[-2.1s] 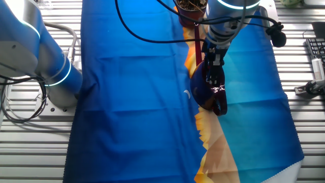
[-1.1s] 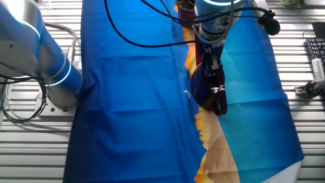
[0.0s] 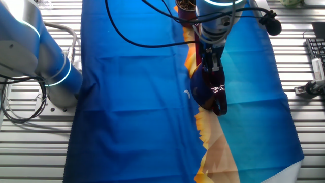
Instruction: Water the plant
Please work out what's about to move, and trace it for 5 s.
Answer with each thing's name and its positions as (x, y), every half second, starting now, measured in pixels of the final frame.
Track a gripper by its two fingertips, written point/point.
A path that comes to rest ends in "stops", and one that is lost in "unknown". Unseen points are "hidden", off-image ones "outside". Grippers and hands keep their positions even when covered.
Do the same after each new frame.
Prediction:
gripper: (208, 68)/(208, 68) (208, 66)/(208, 66) (208, 66)/(208, 66) (208, 65)/(208, 65) (208, 65)/(208, 65) (207, 64)/(207, 64) (207, 64)/(207, 64) (207, 63)/(207, 63) (207, 63)/(207, 63) (206, 63)/(208, 63) (199, 64)/(215, 65)

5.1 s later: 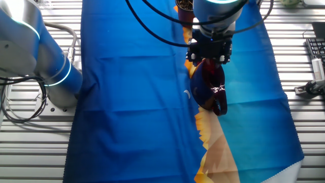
gripper: (199, 64)/(215, 65) (199, 67)/(218, 68) (201, 71)/(219, 69) (201, 71)/(225, 68) (200, 73)/(230, 69) (202, 76)/(232, 71) (204, 77)/(231, 73) (206, 78)/(230, 74) stops

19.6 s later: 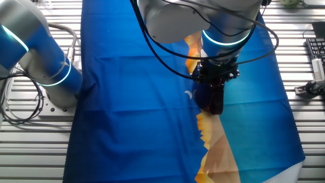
gripper: (201, 80)/(227, 78) (201, 80)/(227, 78) (201, 80)/(227, 78) (201, 79)/(227, 77) (202, 79)/(227, 77) (201, 78)/(227, 77) (201, 77)/(228, 76) (201, 76)/(227, 75) (201, 75)/(228, 74) (201, 73)/(227, 73) (200, 72)/(227, 71)

